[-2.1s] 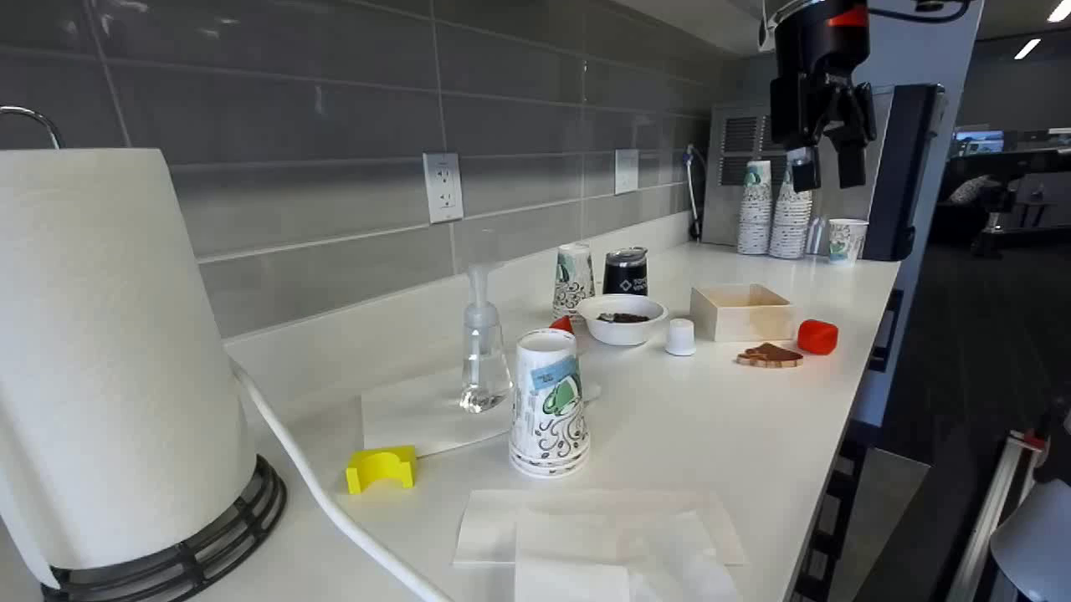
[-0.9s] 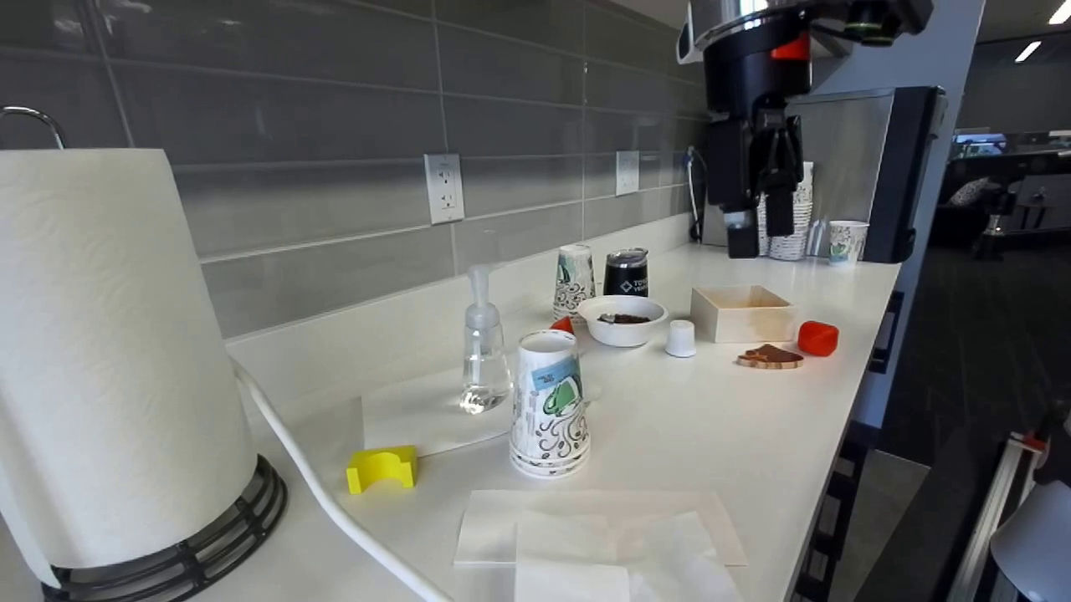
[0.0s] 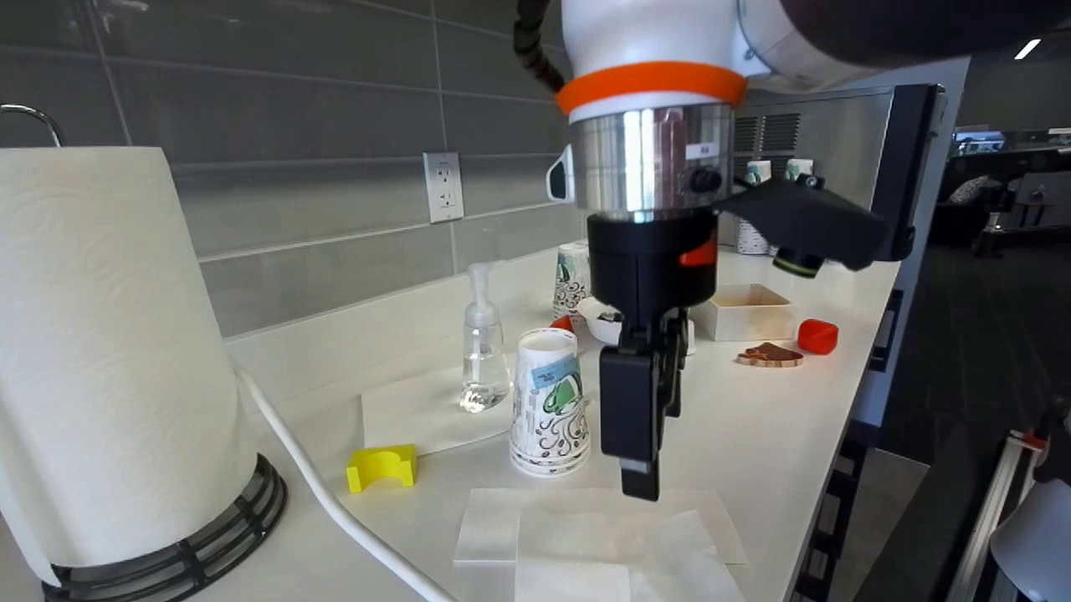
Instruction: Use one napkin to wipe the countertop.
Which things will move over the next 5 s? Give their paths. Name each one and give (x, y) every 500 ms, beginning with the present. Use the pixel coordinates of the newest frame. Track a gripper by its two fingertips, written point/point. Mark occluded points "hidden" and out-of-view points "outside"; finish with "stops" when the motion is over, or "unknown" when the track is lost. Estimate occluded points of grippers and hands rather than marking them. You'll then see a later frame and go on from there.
crumpled white napkin: (624, 569) (624, 569) (623, 569) (621, 569) (620, 559) (653, 488) (688, 395) (682, 355) (665, 362) (646, 378) (624, 381)
gripper: (664, 408)/(642, 479) (655, 489)/(643, 581) (648, 542)/outside (650, 583)/(650, 590) (647, 583)/(647, 585) (690, 491)/(690, 493) (719, 392)/(719, 392) (711, 354)/(710, 354) (671, 380)/(671, 380) (650, 395)/(649, 396) (635, 385)/(634, 385)

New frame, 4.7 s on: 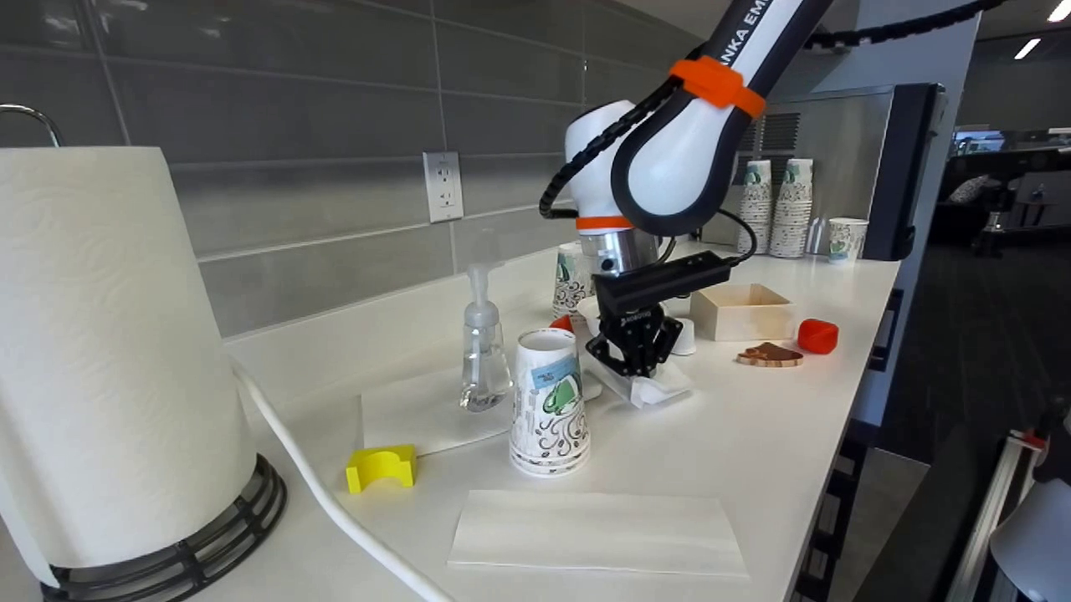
crumpled white napkin: (636, 380) (614, 381) (595, 383) (607, 382) (621, 367) (621, 367) (638, 373) (656, 378) (660, 382) (645, 385) (655, 397)
gripper: (644, 393)/(643, 393) (623, 382)/(622, 382) (592, 395)/(591, 395) (603, 396)/(602, 396) (625, 380)/(625, 380) (612, 379)/(611, 379) (593, 399)/(592, 399) (640, 407)/(639, 407) (662, 386)/(661, 386) (634, 384)/(633, 384) (638, 408)/(637, 408)

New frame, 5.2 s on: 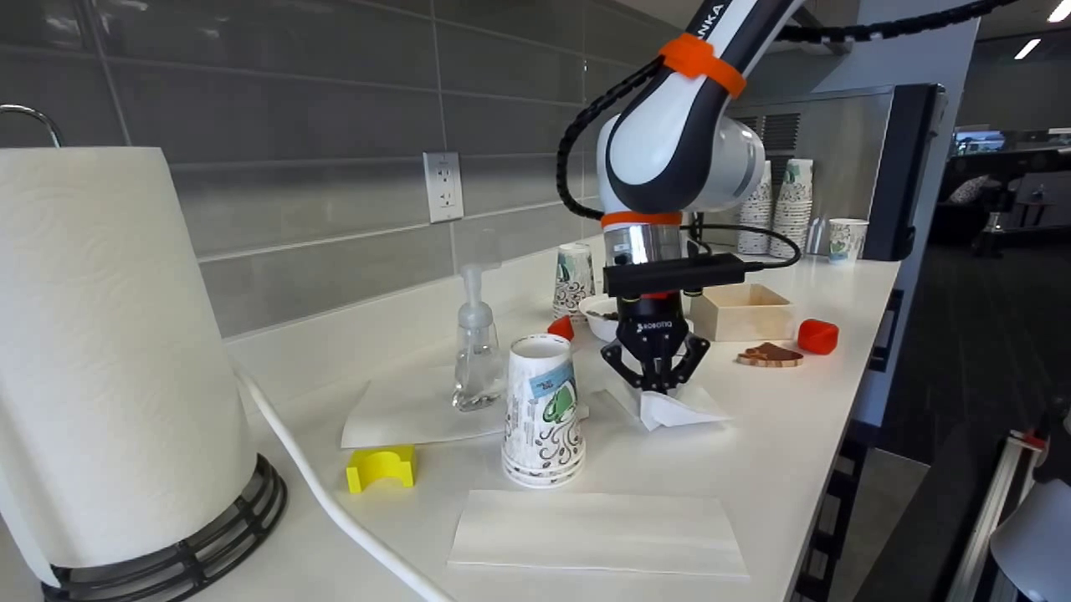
crumpled white napkin: (668, 405) (711, 388) (706, 371) (676, 399) (646, 426) (695, 426) (739, 388) (753, 389) (763, 395) (737, 443) (693, 467)
flat white napkin: (596, 532) (596, 532) (596, 532) (596, 532) (596, 532) (596, 532) (596, 532) (596, 532) (596, 532) (594, 532) (567, 535)
gripper: (662, 417)/(661, 417) (707, 399)/(706, 399) (696, 377)/(695, 377) (639, 401)/(638, 400) (639, 442)/(638, 442) (699, 440)/(698, 440) (737, 400)/(736, 400) (769, 387)/(768, 387) (777, 401)/(777, 402) (759, 448)/(758, 448) (712, 481)/(712, 482)

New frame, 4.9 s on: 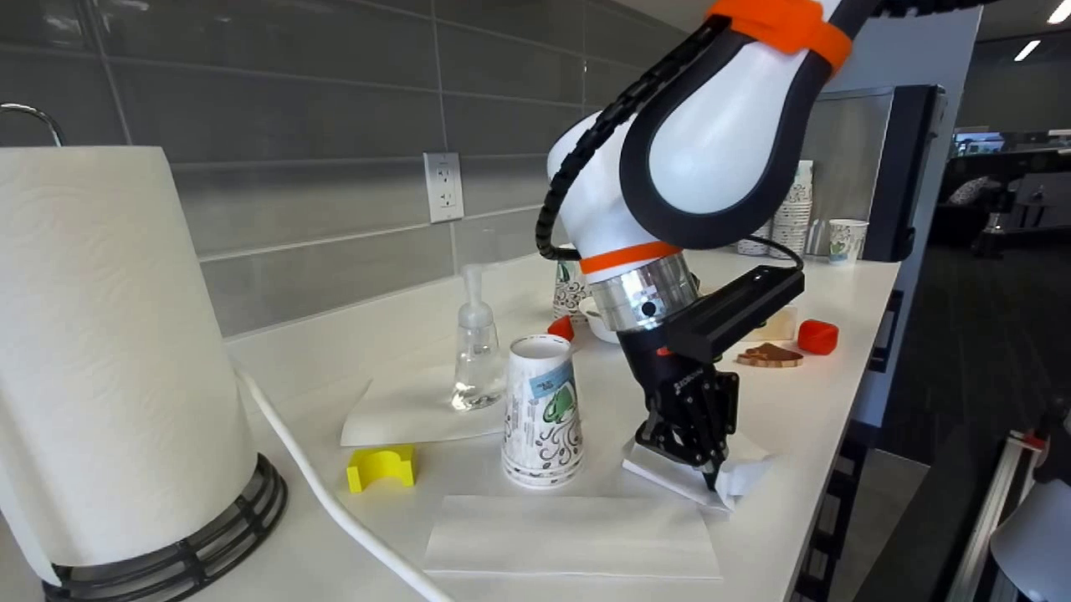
crumpled white napkin: (696, 470) (669, 445) (712, 403) (715, 370) (682, 370) (642, 391) (658, 413) (712, 419) (707, 462) (653, 528) (594, 574)
flat white napkin: (571, 535) (546, 535) stops
gripper: (722, 482)/(721, 483) (681, 455)/(680, 456) (718, 417)/(717, 417) (733, 382)/(732, 382) (675, 372)/(674, 373) (650, 403)/(649, 403) (668, 422)/(666, 423) (738, 419)/(738, 420) (753, 466)/(753, 467) (682, 524)/(682, 525) (610, 536)/(619, 571)

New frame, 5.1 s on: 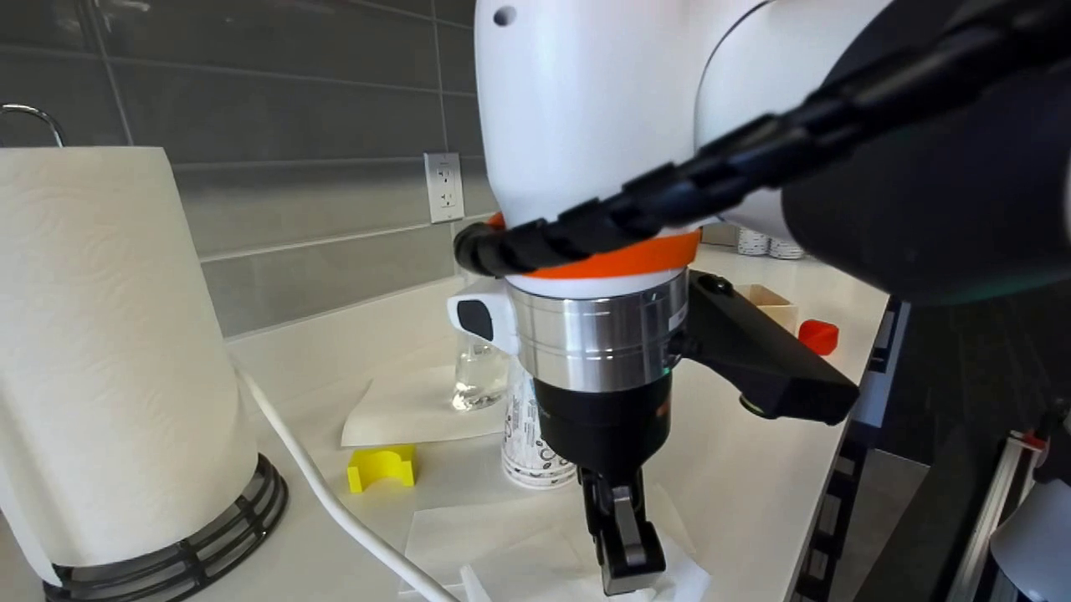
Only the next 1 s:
gripper: (604, 532)/(615, 575) (594, 492)/(621, 592) (631, 450)/(622, 538)

